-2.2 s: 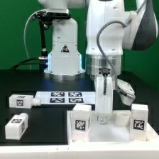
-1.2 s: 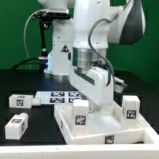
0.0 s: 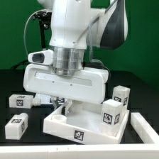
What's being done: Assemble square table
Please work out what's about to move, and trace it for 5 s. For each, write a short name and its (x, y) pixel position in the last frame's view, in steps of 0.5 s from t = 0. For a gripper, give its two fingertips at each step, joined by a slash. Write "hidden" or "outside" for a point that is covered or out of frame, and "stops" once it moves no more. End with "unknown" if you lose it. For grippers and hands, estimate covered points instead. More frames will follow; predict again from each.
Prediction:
white square tabletop: (87, 121) (90, 118) (85, 115) (78, 115) (74, 116) (80, 118) (88, 120) (98, 121) (107, 125) (108, 128) (108, 128)
gripper: (60, 114)/(63, 114) (57, 115)/(60, 116) (54, 117)/(56, 117) (57, 123)/(59, 122) (78, 125)/(79, 124) (82, 131)/(81, 130) (95, 132)/(94, 131) (102, 132)/(102, 131) (107, 137)/(107, 136) (107, 142)/(106, 141) (110, 133)/(107, 125)

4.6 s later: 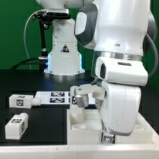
gripper: (107, 142)/(106, 141) (110, 128)/(108, 121) (103, 126)/(112, 119) (57, 115)/(87, 111) (44, 114)/(79, 113) (20, 116)/(52, 118) (7, 112)/(37, 114) (6, 109)/(35, 110) outside/(27, 111) (3, 121)/(32, 120) (1, 123)/(28, 124)

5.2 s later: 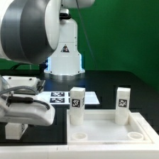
white table leg: (17, 126) (17, 126) (17, 126) (16, 126) (16, 126) (30, 103) (43, 97) (75, 82) (110, 93) (122, 99) (143, 106)
gripper: (5, 121)/(32, 123) (11, 114)/(37, 116) (10, 116)/(35, 119) (12, 119)/(32, 123) (17, 120)/(28, 122) (28, 104)/(41, 104) (46, 98)/(60, 98) (69, 90)/(84, 90) (101, 101)/(117, 101) (113, 107)/(129, 106) (131, 113)/(146, 112)

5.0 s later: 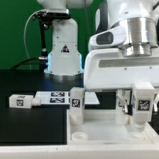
white table leg: (143, 106) (141, 107) (140, 109) (141, 114) (141, 116) (144, 118) (143, 118) (143, 118) (140, 118) (137, 119) (138, 119)
gripper: (131, 113)/(146, 112) (132, 114)/(148, 114) (132, 118)/(146, 118) (132, 122)/(147, 121) (132, 123)/(146, 122) (127, 123)/(151, 122) (123, 123)/(155, 122) (127, 114)/outside (120, 115)/(154, 115) (129, 115)/(144, 116) (131, 113)/(145, 117)

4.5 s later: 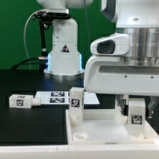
white table leg: (137, 119) (138, 119) (139, 119) (140, 119) (140, 119) (140, 119) (141, 118) (141, 119) (143, 119) (141, 120) (140, 120)
gripper: (129, 115)/(144, 116) (131, 113)/(145, 117) (137, 113)/(145, 118) (137, 113)/(148, 119) (131, 107)/outside (127, 111)/outside (135, 112)/(151, 114) (134, 111)/(146, 115) (136, 110)/(141, 115) (131, 107)/(155, 117) (127, 107)/outside

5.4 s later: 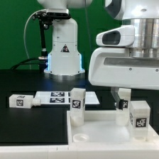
gripper: (124, 109)/(158, 112) (134, 109)/(149, 111) (139, 108)/(151, 113) (144, 109)/(152, 114) (134, 106)/outside (128, 107)/outside (131, 109)/(155, 113) (134, 110)/(148, 114) (130, 111)/(136, 115) (130, 108)/(136, 116) (133, 108)/outside

